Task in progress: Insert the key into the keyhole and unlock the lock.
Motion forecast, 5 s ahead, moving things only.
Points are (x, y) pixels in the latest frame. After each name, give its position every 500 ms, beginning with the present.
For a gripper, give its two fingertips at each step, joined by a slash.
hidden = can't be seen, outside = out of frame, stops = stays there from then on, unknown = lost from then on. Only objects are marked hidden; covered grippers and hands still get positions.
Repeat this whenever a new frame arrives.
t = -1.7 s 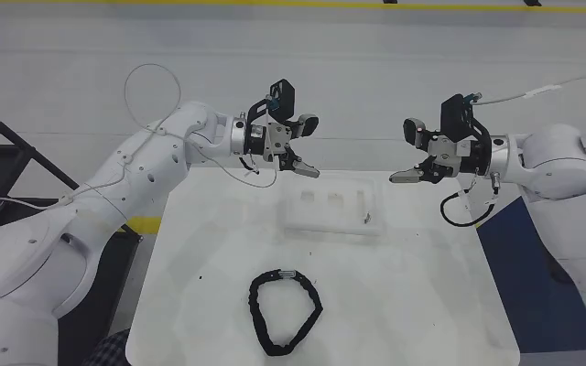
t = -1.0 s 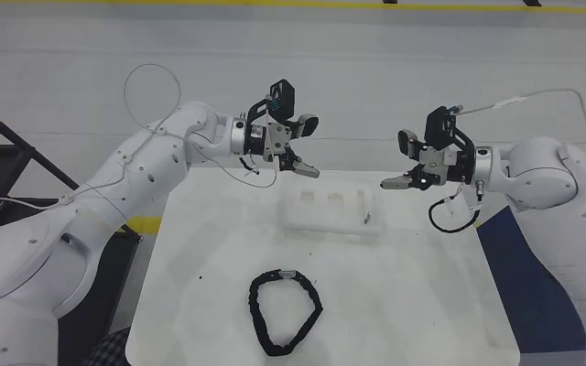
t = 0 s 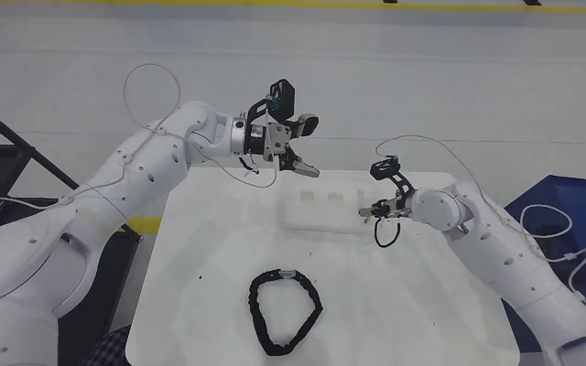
small silver key: (367, 218) (367, 218) (367, 218) (367, 218) (367, 218) (367, 218) (366, 215) (363, 208) (363, 198) (369, 190) (379, 183)
robot's right gripper: (357, 213)/(396, 199) (346, 211)/(386, 210) (347, 211)/(386, 210) (341, 217)/(382, 215) (346, 216)/(378, 217) (355, 218)/(371, 219) (363, 220)/(365, 221) (365, 211)/(367, 211) (361, 198)/(362, 198) (366, 182)/(367, 183) (390, 174)/(390, 175)

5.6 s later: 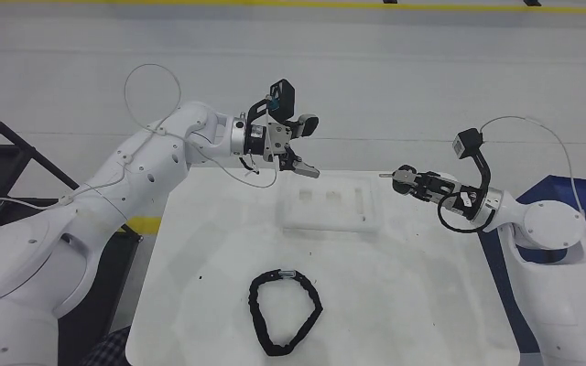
small silver key: (391, 175) (391, 175) (391, 175) (391, 175) (391, 175) (391, 175) (391, 175) (391, 175) (391, 175) (385, 188) (378, 202)
black chain lock: (285, 310) (285, 310) (285, 310) (285, 310) (285, 310) (285, 310) (285, 310) (285, 310) (285, 310) (289, 296) (292, 281)
robot's left gripper: (315, 120)/(318, 175) (315, 165)/(313, 219) (314, 216)/(303, 271) (301, 238)/(290, 290) (293, 244)/(285, 295) (294, 244)/(285, 294) (289, 243)/(284, 296) (285, 248)/(280, 300) (288, 255)/(285, 288) (293, 268)/(293, 270) (296, 242)/(297, 244)

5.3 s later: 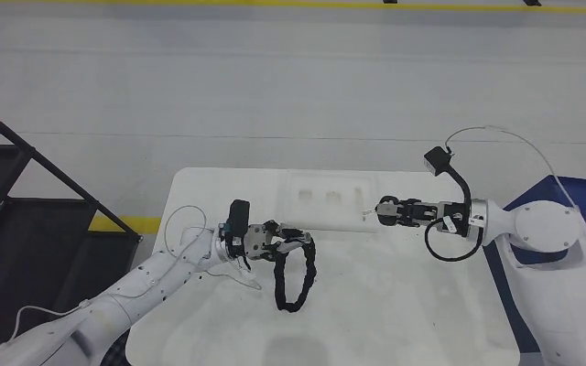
small silver key: (375, 210) (365, 217) (359, 228) (352, 245) (352, 243) (353, 237) (355, 231) stops
black chain lock: (295, 273) (312, 254) (319, 256) (323, 259) (323, 258) (324, 255) (324, 253) (325, 248) stops
robot's left gripper: (301, 234)/(301, 236) (320, 224)/(320, 226) (323, 221)/(323, 224) (332, 230)/(332, 232) (339, 240)/(339, 243) (344, 244)/(344, 246) (334, 232)/(334, 234) (337, 224)/(337, 226) stops
robot's right gripper: (373, 208)/(374, 209) (361, 215)/(362, 215) (361, 216)/(362, 216) (350, 243)/(350, 242) (342, 253)/(342, 253) (336, 261)/(336, 261) (350, 233)/(350, 233) (350, 229)/(351, 229) (350, 227)/(351, 226) stops

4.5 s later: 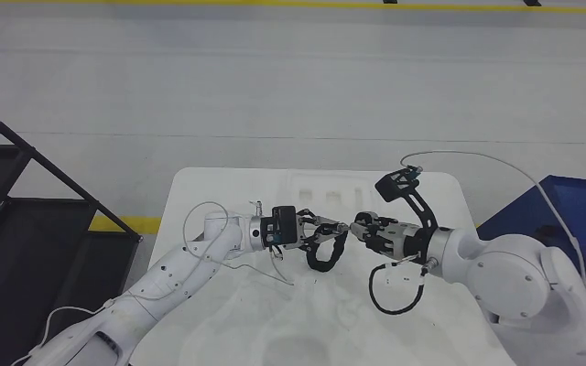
small silver key: (353, 228) (353, 227) (351, 226) (347, 220) (344, 214) (348, 210) (355, 210) (355, 214) (353, 217) (353, 221) (353, 225)
robot's right gripper: (349, 226)/(350, 226) (349, 224)/(351, 224) (346, 225)/(347, 225) (335, 226)/(359, 217) (337, 256)/(367, 207) (345, 259)/(369, 206) (347, 269)/(364, 200) (343, 281)/(353, 210) (347, 276)/(359, 206) (344, 283)/(352, 213) (347, 273)/(357, 203)

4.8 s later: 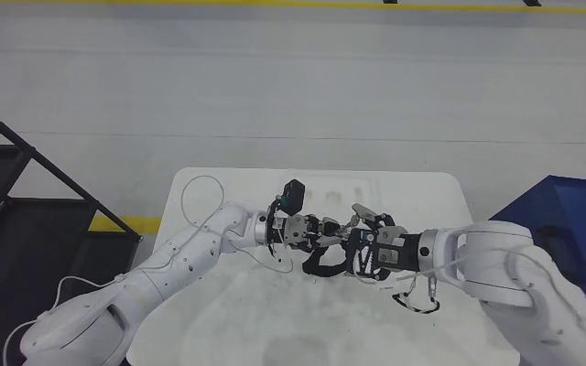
small silver key: (353, 222) (353, 229) (353, 233) (352, 234) (352, 235) (350, 237) (343, 242) (335, 290) (349, 321) stops
black chain lock: (329, 252) (330, 254) (331, 256) (331, 257) (332, 259) (335, 268) (328, 270) (323, 285) (322, 293) stops
robot's left gripper: (342, 232)/(342, 233) (343, 237)/(343, 239) (343, 238)/(343, 240) (345, 241)/(344, 243) (345, 240)/(345, 242) (345, 240)/(345, 242) (329, 246)/(329, 248) (324, 288)/(324, 290) (329, 252)/(325, 300) (316, 171)/(315, 226) (314, 125)/(315, 182)
robot's right gripper: (345, 278)/(353, 208) (348, 264)/(355, 210) (347, 240)/(349, 230) (346, 238)/(347, 234) (343, 239)/(345, 235) (345, 232)/(345, 231) (350, 245)/(374, 206) (363, 242)/(393, 201) (365, 242)/(392, 198) (372, 223)/(389, 173) (392, 181)/(406, 127)

